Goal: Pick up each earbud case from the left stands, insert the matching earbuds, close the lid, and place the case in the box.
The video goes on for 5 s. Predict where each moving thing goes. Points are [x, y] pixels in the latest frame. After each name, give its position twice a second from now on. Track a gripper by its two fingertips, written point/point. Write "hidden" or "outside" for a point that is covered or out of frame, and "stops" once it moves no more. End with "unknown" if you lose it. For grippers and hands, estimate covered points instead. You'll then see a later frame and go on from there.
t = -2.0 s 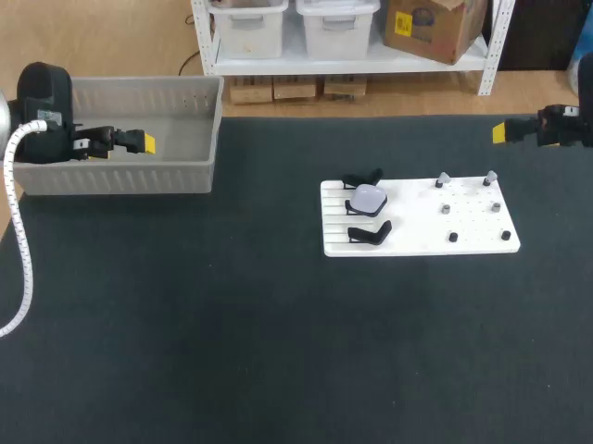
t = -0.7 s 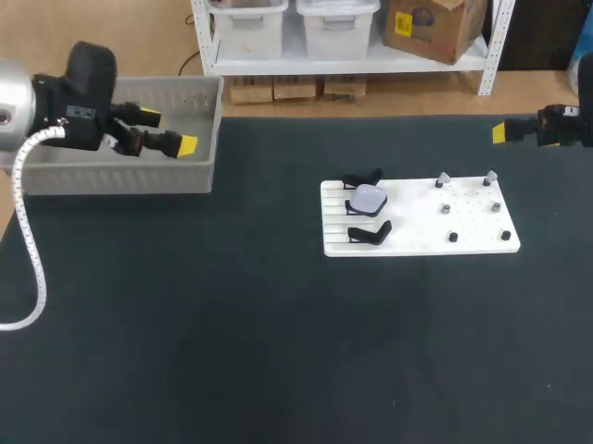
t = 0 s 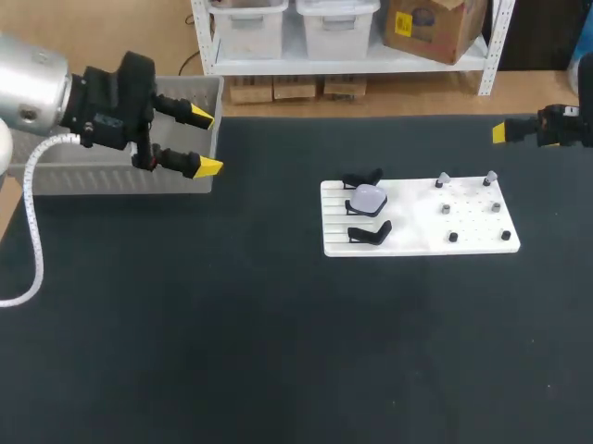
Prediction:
robot's left gripper: [210, 125]/[217, 166] [227, 127]/[228, 172] [271, 139]/[269, 182] [298, 159]/[297, 199] [312, 174]/[312, 213] [332, 181]/[330, 210] [338, 191]/[337, 209] [346, 190]/[346, 208] [358, 193]/[357, 210] [362, 195]/[361, 212] [364, 197]/[363, 211]

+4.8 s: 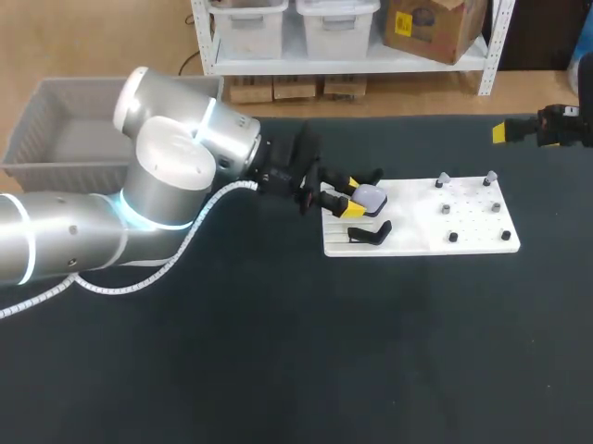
lavender earbud case: [369, 199] [370, 197] [358, 175] [347, 166] [343, 168] stops
robot's left gripper: [363, 197]/[362, 211] [364, 196]/[363, 206] [356, 169]/[355, 179] [343, 165]/[342, 176] stops
robot's right gripper: [497, 138]/[539, 141] [497, 138]/[539, 141] [497, 138]/[539, 141] [497, 138]/[539, 141] [497, 138]/[539, 141] [491, 142]/[532, 141] [438, 184]/[480, 175] [375, 187]/[425, 175] [353, 192]/[408, 179] [345, 186]/[402, 173] [345, 181]/[402, 169]

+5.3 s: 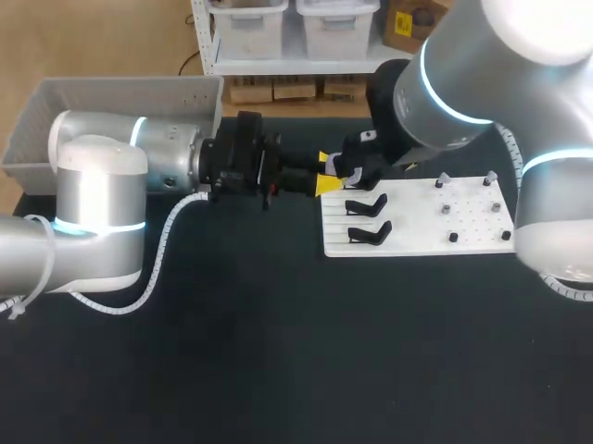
robot's right gripper: [346, 175]/[403, 164] [359, 149]/[418, 137] [410, 153]/[474, 135] [459, 168]/[518, 151] [465, 179]/[522, 166] [467, 178]/[523, 167] [472, 180]/[528, 165] [470, 186]/[518, 166] [482, 183]/[503, 175] stops

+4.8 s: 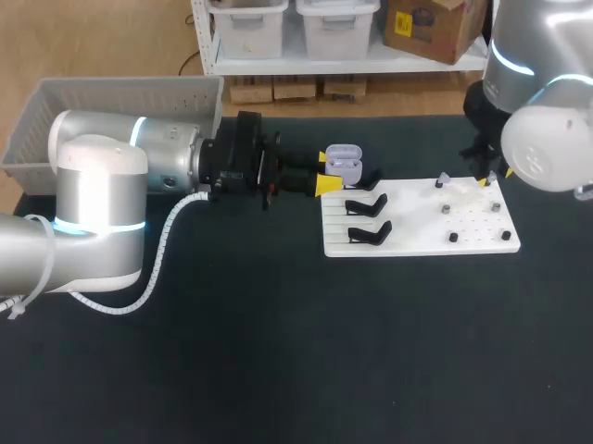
lavender earbud case: [344, 165] [344, 165] [344, 165] [344, 165] [345, 165] [354, 169] [360, 172] [367, 179] [373, 184] stops
lavender earbud: [491, 177] [491, 177] [492, 177] [497, 173] [502, 170] [509, 175] [509, 178] [488, 177] [472, 173] [462, 173] [449, 172]
robot's left gripper: [342, 168]/[341, 180] [342, 168]/[341, 180] [342, 168]/[341, 180] [342, 168]/[341, 180] [344, 169]/[343, 181] [356, 174]/[355, 187] [356, 175]/[356, 188] [358, 177]/[357, 190] [373, 187]/[372, 200] stops
robot's right gripper: [482, 183]/[501, 175] [484, 183]/[500, 176] [487, 182]/[498, 178] [489, 177]/[497, 174] [498, 175]/[508, 172] [505, 180]/[516, 178] [508, 183]/[519, 181] [482, 180]/[493, 179] [465, 176]/[477, 176] [460, 177]/[472, 177] [437, 175]/[450, 176]

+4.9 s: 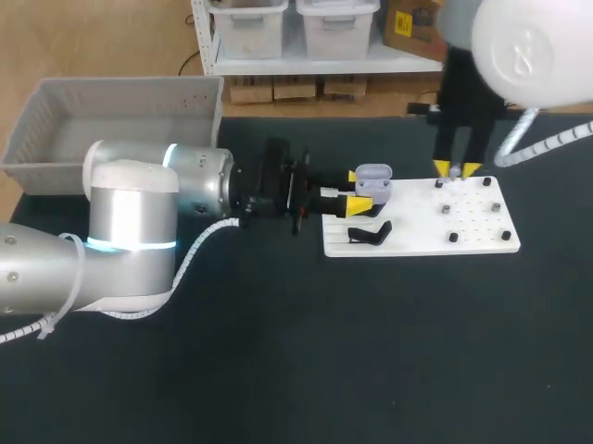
lavender earbud: [455, 172] [428, 173] [406, 173] [385, 175] [379, 173] [378, 173] [380, 174] [381, 177] [382, 182] stops
robot's right gripper: [449, 175]/[461, 177] [403, 176]/[415, 181] [403, 175]/[414, 180] [384, 177]/[394, 183] [378, 176]/[387, 182] [377, 176]/[386, 182] [380, 177]/[388, 183] [381, 179]/[390, 185] [361, 174]/[391, 194] [409, 158]/[454, 184] [433, 150]/[482, 189]

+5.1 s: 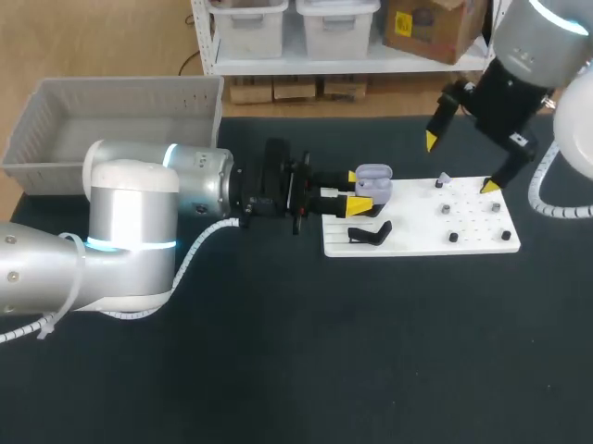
lavender earbud: [444, 179] [444, 179] [444, 179] [444, 179] [444, 179] [444, 179] [444, 179] [444, 178] [445, 176] [445, 174] [456, 159]
robot's right gripper: [435, 152]/[483, 190] [431, 149]/[480, 186] [437, 138]/[490, 167] [433, 149]/[486, 162] [431, 167]/[474, 179] [438, 176]/[457, 182] [438, 180]/[457, 185] [439, 180]/[452, 184] [439, 181]/[451, 184] [441, 180]/[450, 183] [452, 158]/[462, 160]

